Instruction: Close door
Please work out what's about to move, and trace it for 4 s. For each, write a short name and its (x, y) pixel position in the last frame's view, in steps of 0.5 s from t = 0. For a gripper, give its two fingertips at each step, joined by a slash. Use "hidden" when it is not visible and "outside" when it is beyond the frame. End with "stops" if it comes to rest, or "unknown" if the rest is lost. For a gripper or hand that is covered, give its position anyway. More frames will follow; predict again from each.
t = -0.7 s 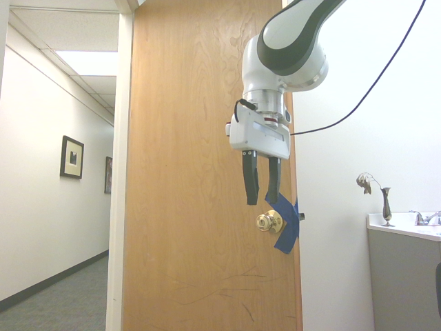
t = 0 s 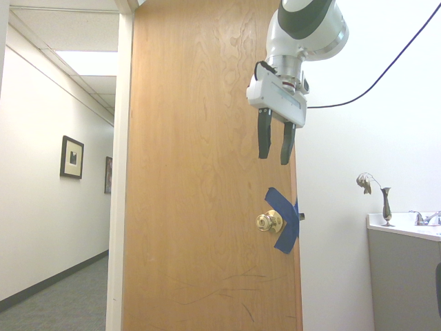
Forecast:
wooden door: (211, 168) (211, 168) (211, 168) (211, 168) (194, 168) (136, 167) (107, 167) (104, 167) (85, 169)
robot gripper: (263, 158)/(284, 164) (286, 136)/(308, 144) (296, 135)/(318, 143) (296, 146)/(319, 153) (276, 160)/(301, 168) (271, 163)/(296, 171) (218, 182)/(249, 187) (134, 211)/(174, 213) (69, 237)/(116, 234)

